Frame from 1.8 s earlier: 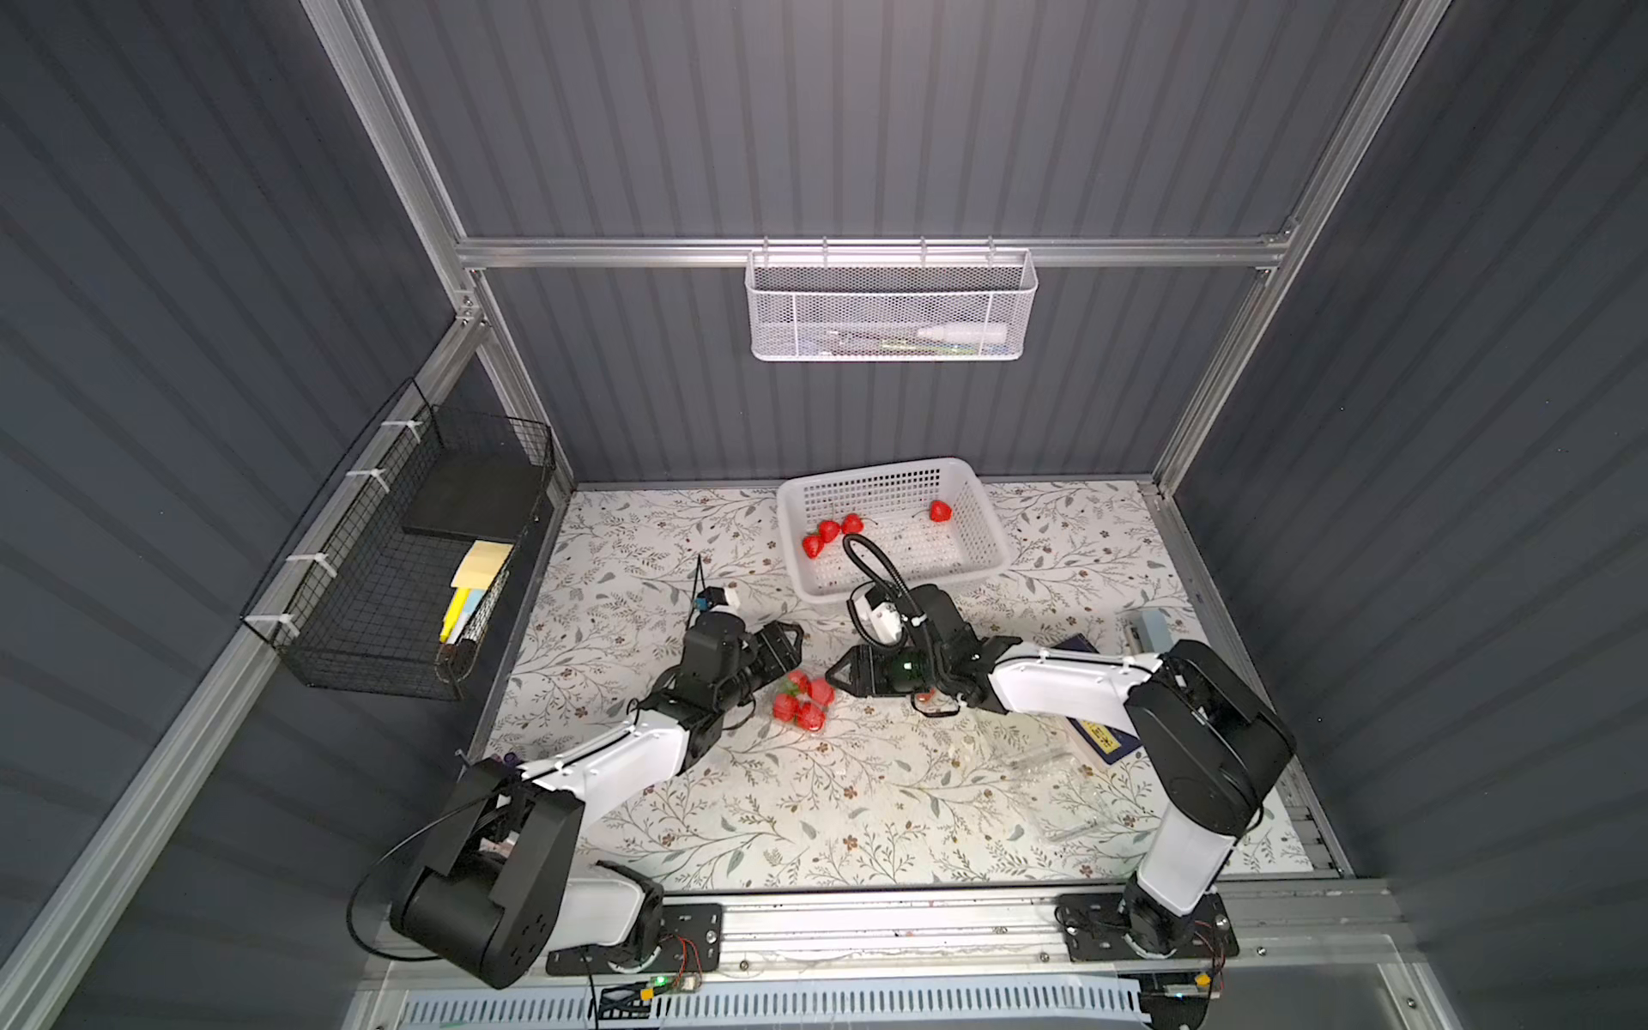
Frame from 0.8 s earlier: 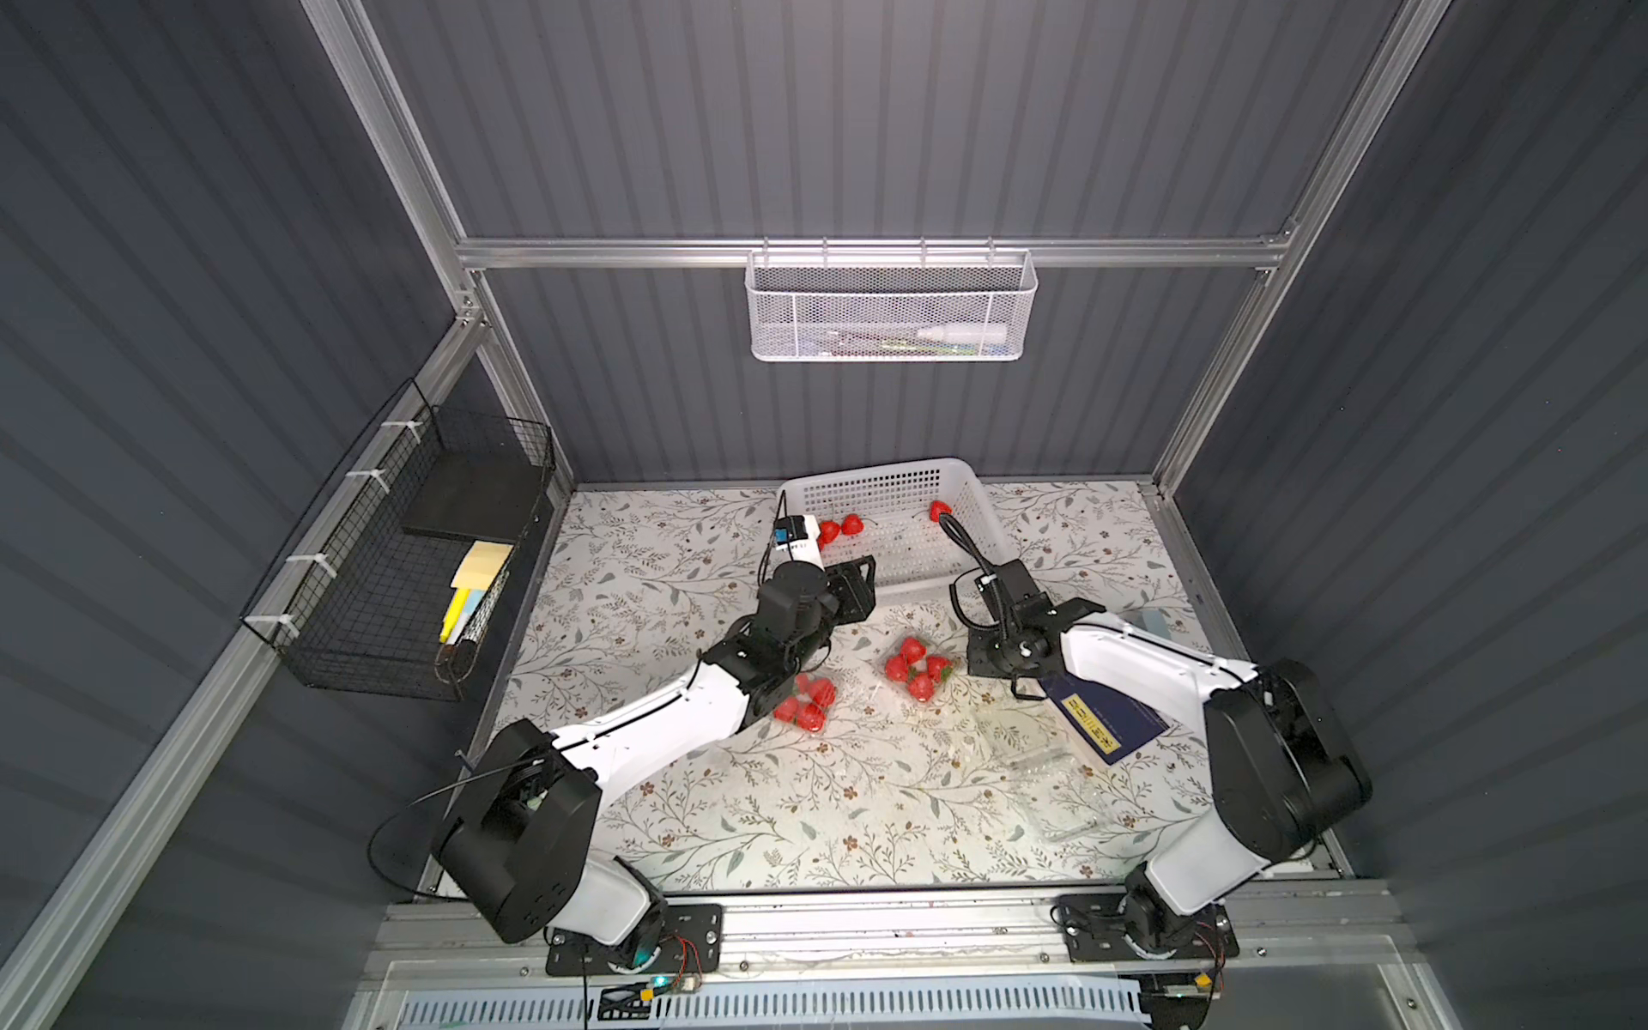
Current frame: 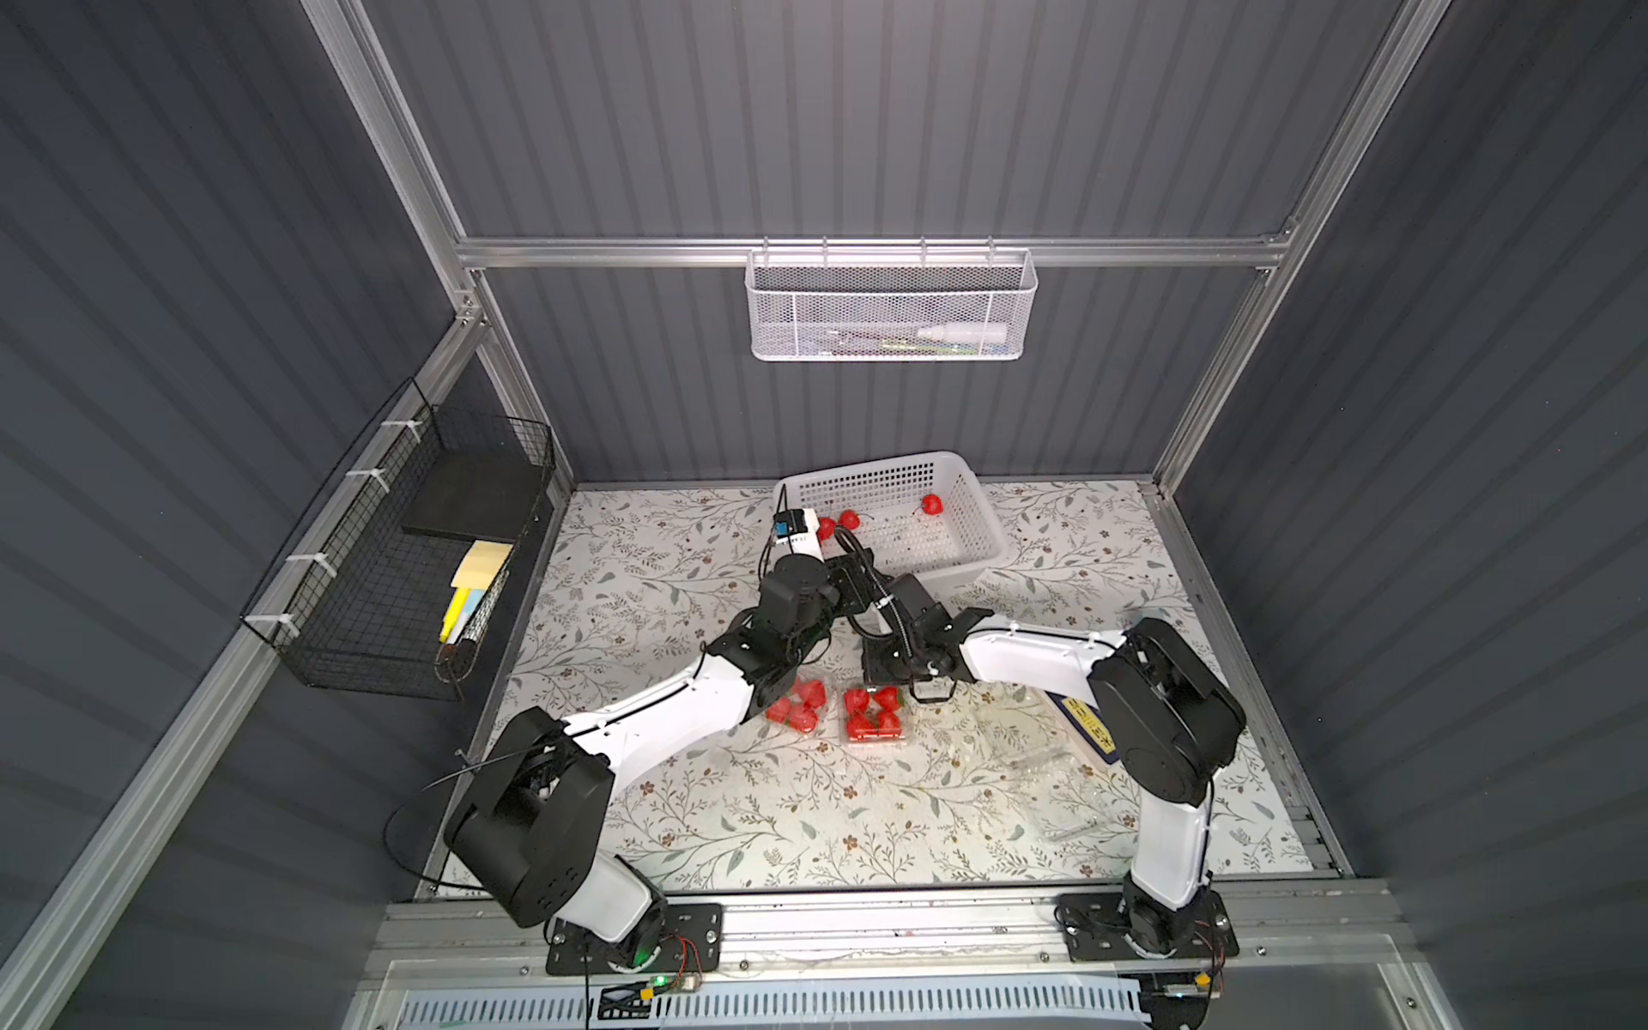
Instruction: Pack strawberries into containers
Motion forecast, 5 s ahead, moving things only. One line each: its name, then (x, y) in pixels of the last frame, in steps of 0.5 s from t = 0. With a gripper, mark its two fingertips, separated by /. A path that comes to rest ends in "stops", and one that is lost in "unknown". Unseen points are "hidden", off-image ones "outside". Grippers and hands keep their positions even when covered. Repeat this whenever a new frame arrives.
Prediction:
clear clamshell container: (1022, 736) (1022, 736) (1022, 736) (1022, 736) (1022, 736) (1022, 736) (1022, 736) (1022, 736) (1022, 736) (1028, 753) (1045, 796)
red strawberry: (932, 505) (930, 502) (937, 511) (945, 519) (953, 528) hidden hidden hidden hidden hidden (1050, 819)
left gripper: (870, 559)/(873, 590) (883, 541)/(883, 577) (865, 531)/(866, 565) (847, 522)/(849, 553) (829, 512)/(832, 541) (832, 519)/(836, 546) (834, 525)/(839, 551) (832, 527)/(837, 553) (833, 533)/(838, 559) stops
right gripper: (865, 651)/(870, 682) (906, 579)/(909, 608) (924, 560)/(927, 587) (941, 540)/(945, 566) (958, 520)/(963, 546) (944, 515)/(949, 539) (930, 510)/(935, 533) (948, 502)/(951, 525) (989, 620)/(994, 648) (1021, 744)/(1031, 773) (1012, 775)/(1030, 799)

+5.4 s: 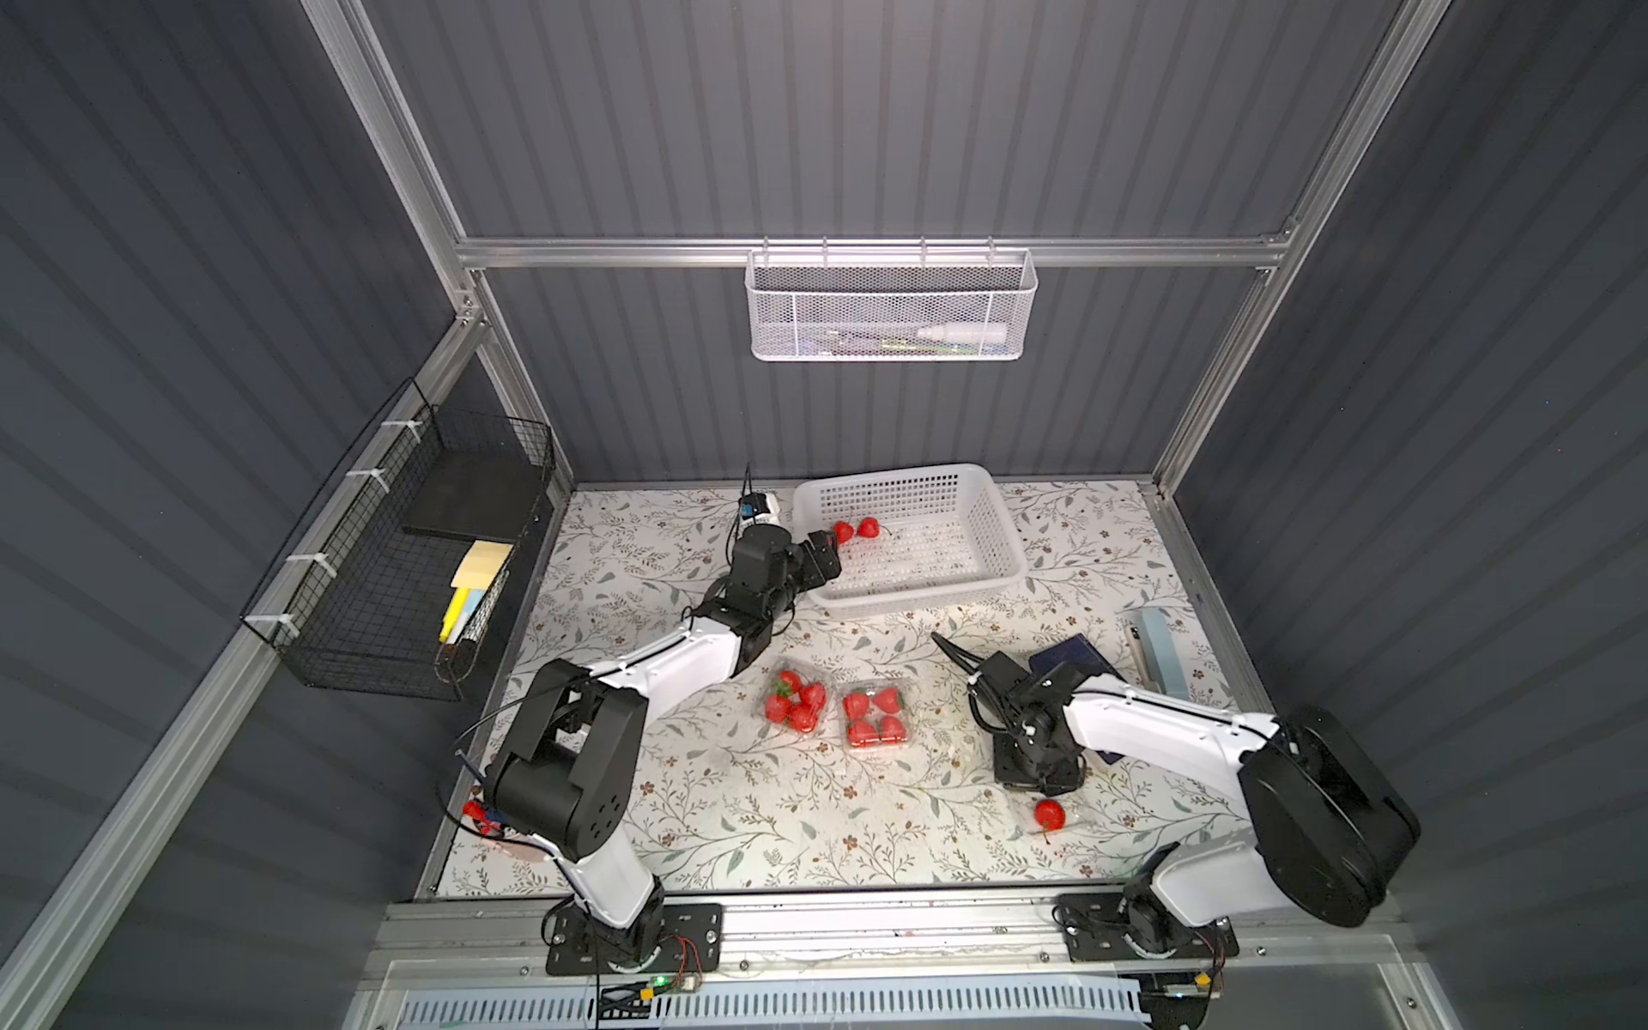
clear clamshell container: (1043, 791) (989, 742) (960, 715) stops
red strawberry: (1048, 814) (993, 760) (963, 731) stops
right gripper: (999, 762)/(1015, 785) (957, 712)/(973, 735) (917, 617)/(928, 643) (887, 524)/(891, 549) (873, 513)/(876, 534) (866, 515)/(871, 538) (878, 518)/(883, 541) (900, 527)/(906, 551) (947, 615)/(954, 644) (956, 673)/(961, 701) (923, 599)/(929, 628)

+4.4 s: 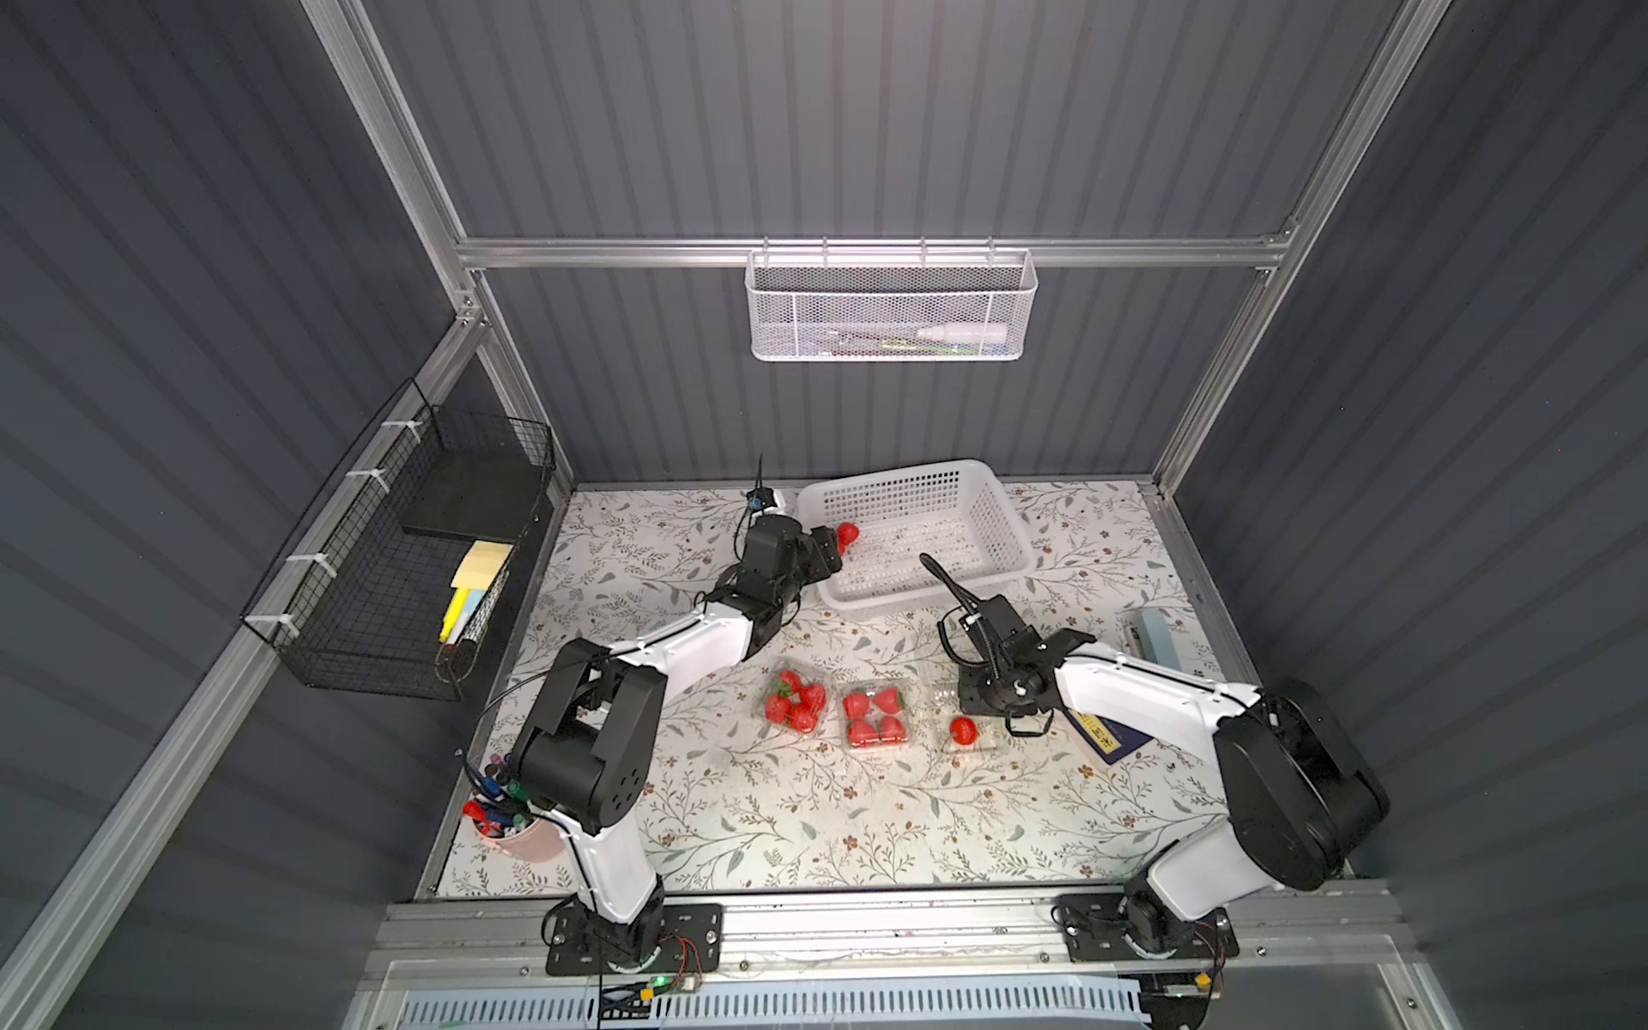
red strawberry: (847, 533) (847, 533) (847, 533) (847, 533) hidden hidden (899, 497) hidden hidden (960, 731) (958, 726)
right gripper: (960, 682)/(966, 711) (927, 609)/(934, 637) (894, 539)/(901, 567) (861, 515)/(864, 538) (837, 520)/(847, 543) (841, 527)/(852, 550) (899, 497)/(909, 523) (973, 667)/(984, 698) (948, 703)/(960, 729) (945, 695)/(958, 721) (904, 580)/(914, 610)

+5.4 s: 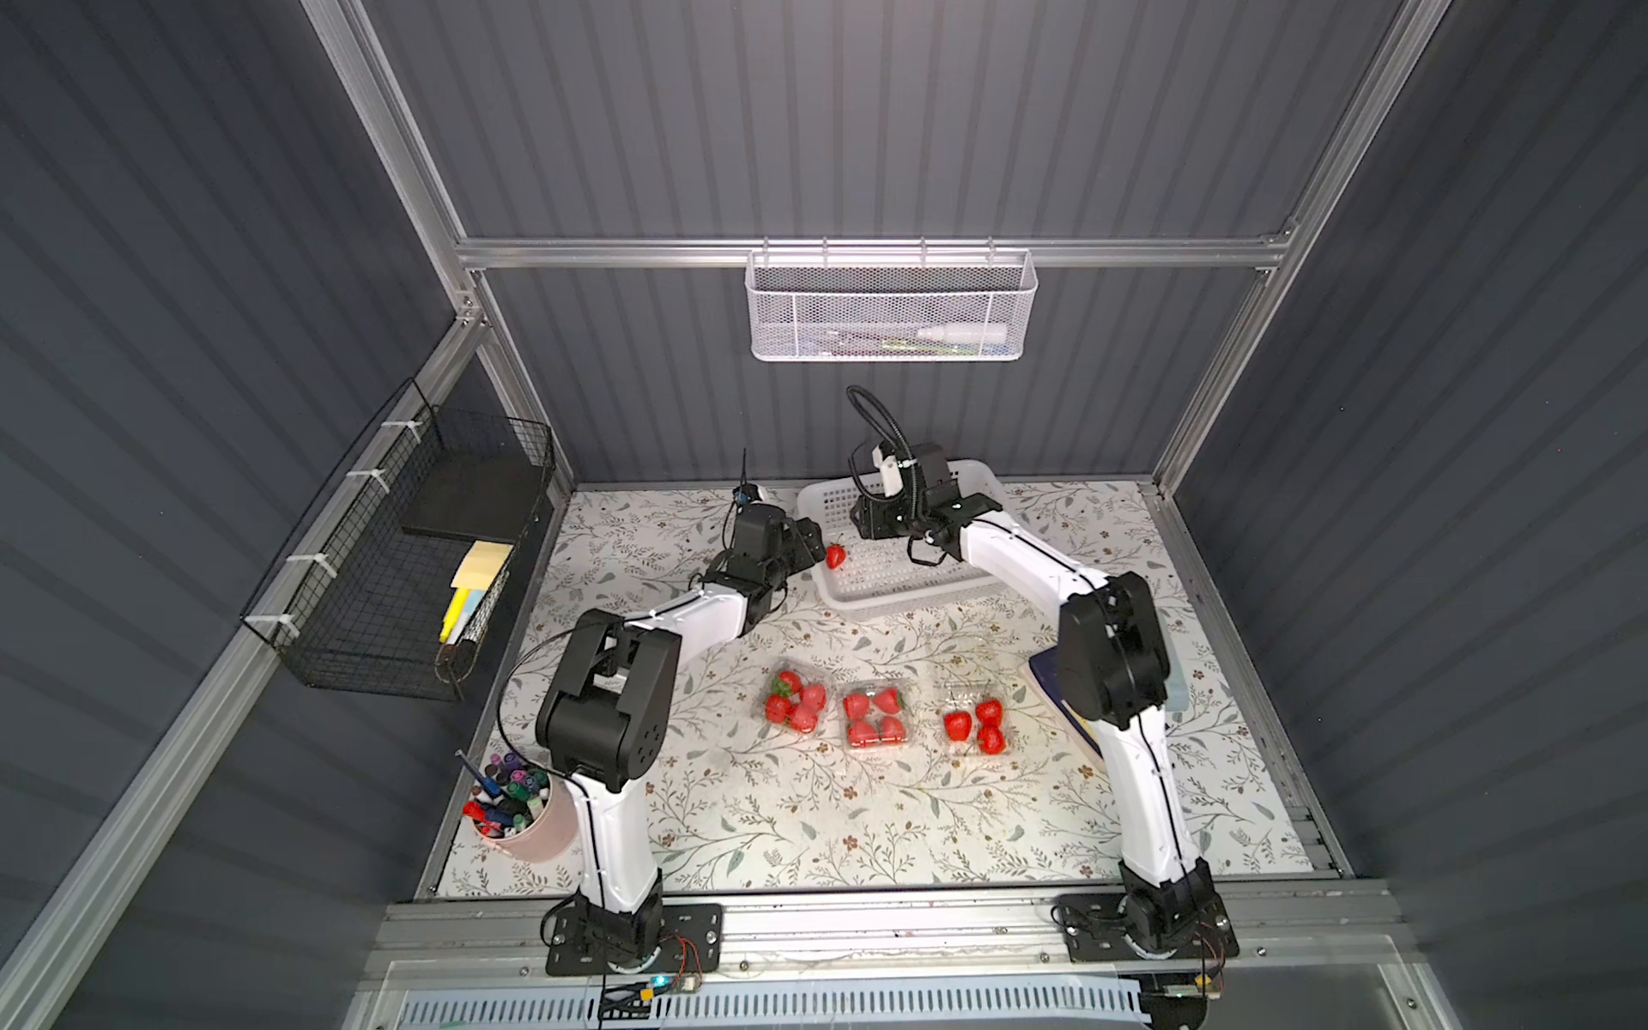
red strawberry: (834, 554) (834, 554) (834, 554) hidden (842, 548) (883, 528) hidden hidden (958, 718) stops
left gripper: (816, 528)/(821, 554) (821, 528)/(827, 554) (821, 521)/(827, 547) (821, 520)/(827, 546) (826, 520)/(831, 546) (814, 497)/(819, 523) (854, 494)/(858, 528) (909, 569)/(904, 603) (909, 597)/(904, 631) (908, 594)/(901, 628) (892, 578)/(886, 615)
right gripper: (855, 512)/(863, 536) (832, 546)/(845, 572) (832, 542)/(842, 567) (828, 537)/(838, 560) (837, 534)/(845, 559) (879, 521)/(892, 548) (936, 631)/(949, 659) (953, 695)/(966, 721) (958, 695)/(971, 724) (978, 682)/(986, 712) (989, 677)/(995, 708)

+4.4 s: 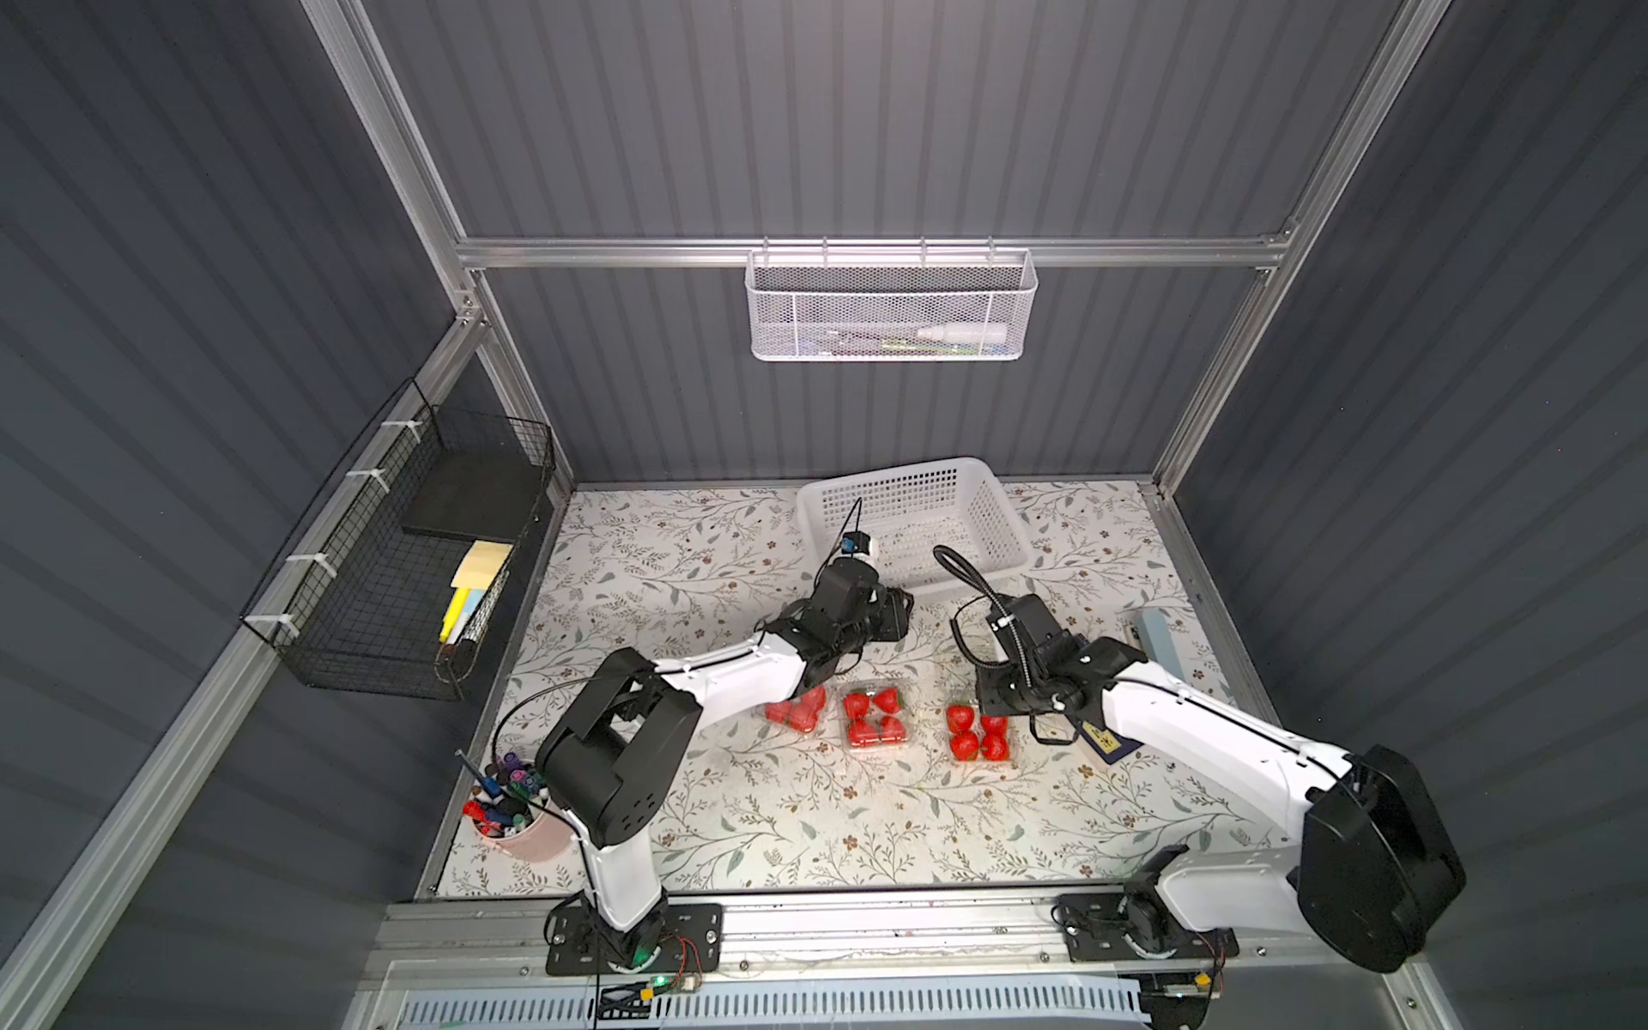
left gripper: (912, 597)/(904, 631) (895, 581)/(889, 618) (879, 565)/(874, 605) (886, 597)/(878, 635) (903, 629)/(893, 662) stops
right gripper: (976, 682)/(984, 713) (987, 678)/(993, 709) (997, 674)/(1003, 705) (989, 666)/(994, 694) (980, 682)/(986, 710) (975, 701)/(983, 731) (954, 671)/(961, 699) (952, 678)/(961, 706) (936, 716)/(950, 742) (965, 692)/(974, 719) (994, 668)/(998, 696)

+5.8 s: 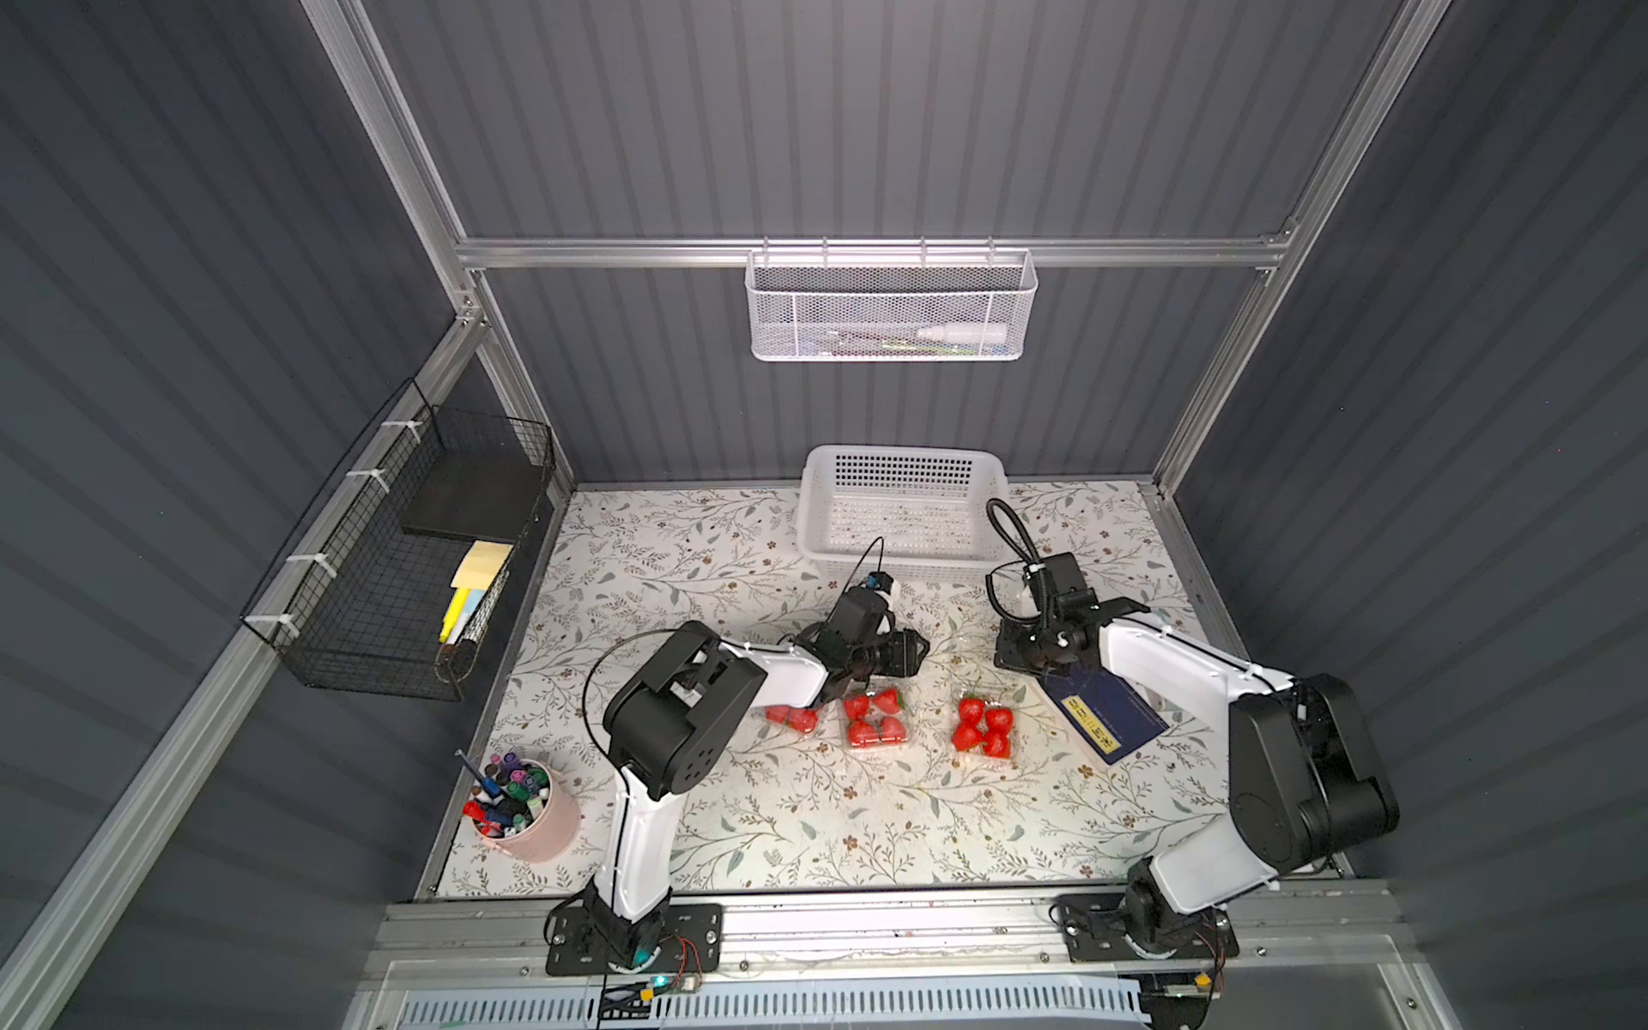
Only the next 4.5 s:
left gripper: (927, 639)/(917, 669) (953, 636)/(937, 664) (971, 639)/(955, 667) (978, 642)/(959, 668) stops
right gripper: (999, 639)/(999, 664) (1012, 621)/(1009, 646) (1022, 610)/(1015, 639) (1025, 609)/(1013, 635) (1029, 608)/(1012, 632) (1023, 610)/(1015, 633) (1013, 614)/(1020, 637) (1002, 618)/(1025, 641) (1004, 642)/(1027, 663) (1004, 648)/(1029, 671)

